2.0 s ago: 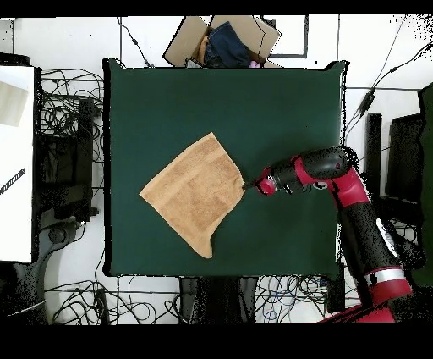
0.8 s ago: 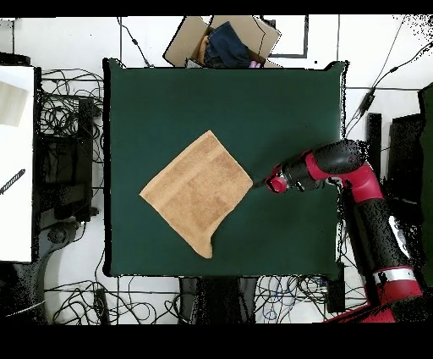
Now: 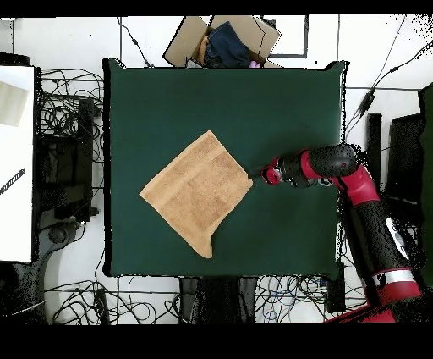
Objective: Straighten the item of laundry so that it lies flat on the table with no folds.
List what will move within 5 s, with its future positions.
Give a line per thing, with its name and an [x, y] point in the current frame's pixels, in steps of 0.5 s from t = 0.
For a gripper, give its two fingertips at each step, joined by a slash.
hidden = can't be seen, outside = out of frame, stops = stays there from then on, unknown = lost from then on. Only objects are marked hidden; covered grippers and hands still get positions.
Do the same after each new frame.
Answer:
gripper: [252, 175]/[255, 171] [250, 177]/[256, 171] [245, 181]/[251, 174] [236, 187]/[241, 181] [234, 187]/[236, 184] [236, 185]/[236, 185] [236, 185]/[236, 185] [236, 185]/[236, 185] [239, 186]/[239, 186] [243, 187]/[243, 187] [243, 189]/[243, 189]

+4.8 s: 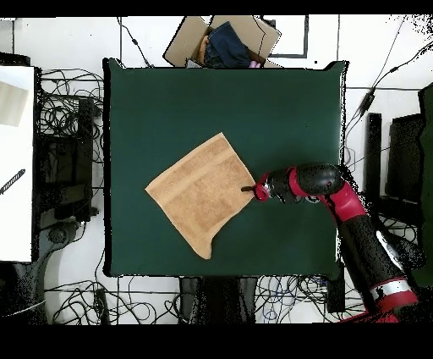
tan towel: [203, 192] [204, 193] [209, 191] [212, 190] [212, 190] [221, 190] stops
gripper: [243, 188]/[243, 188] [245, 191]/[245, 191] [251, 185]/[251, 185] [250, 183]/[250, 183] [252, 183]/[252, 183] [257, 184]/[257, 184] [252, 183]/[252, 183] [248, 179]/[255, 170] [244, 180]/[252, 172] [234, 183]/[241, 175] [227, 182]/[234, 175]

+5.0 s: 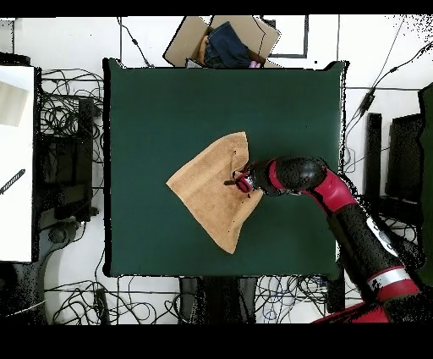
gripper: [227, 182]/[234, 175] [227, 180]/[234, 173] [228, 180]/[234, 173] [230, 180]/[235, 173] [231, 179]/[236, 173] [235, 180]/[241, 174] [254, 185]/[261, 178] [263, 191]/[271, 182] [262, 195]/[270, 187] [259, 193]/[266, 186] [250, 194]/[258, 186]

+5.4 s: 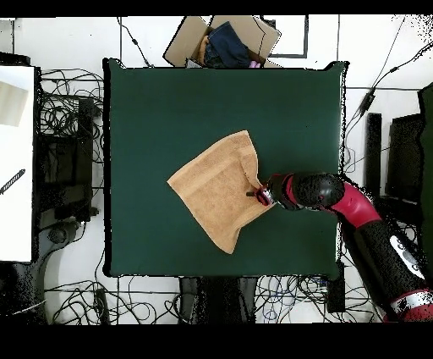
gripper: [249, 193]/[256, 186] [250, 191]/[257, 183] [246, 192]/[254, 184] [243, 192]/[252, 184] [248, 189]/[256, 181] [249, 188]/[257, 180] [249, 186]/[257, 178] [248, 180]/[256, 171] [240, 160]/[250, 150] [242, 132]/[252, 122] [221, 146]/[231, 136]

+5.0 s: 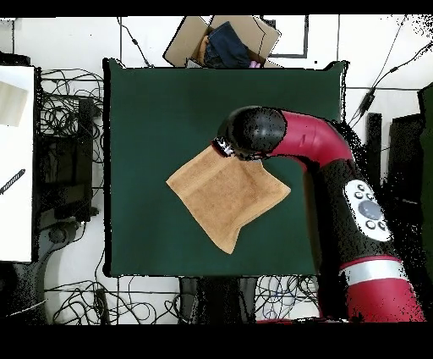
gripper: [221, 146]/[231, 136] [172, 173]/[184, 164] [163, 183]/[176, 175] [175, 181]/[188, 174] [181, 181]/[194, 174] [210, 181]/[224, 176] [230, 185]/[243, 182] [224, 180]/[237, 176] [215, 174]/[228, 170] [220, 183]/[232, 180] [235, 186]/[247, 182]

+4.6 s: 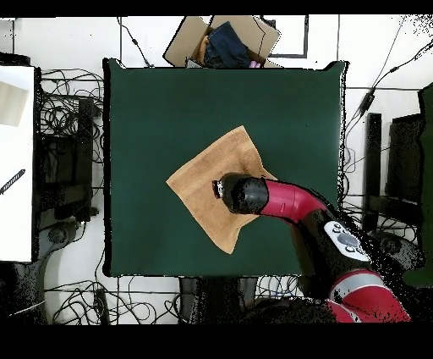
gripper: [221, 184]/[233, 180] [238, 186]/[250, 183] [257, 189]/[270, 186] [268, 200]/[281, 196] [260, 215]/[272, 210] [257, 222]/[268, 216] [254, 220]/[265, 215] [258, 227]/[269, 223] [257, 227]/[268, 224] [254, 223]/[265, 219] [251, 232]/[263, 228]

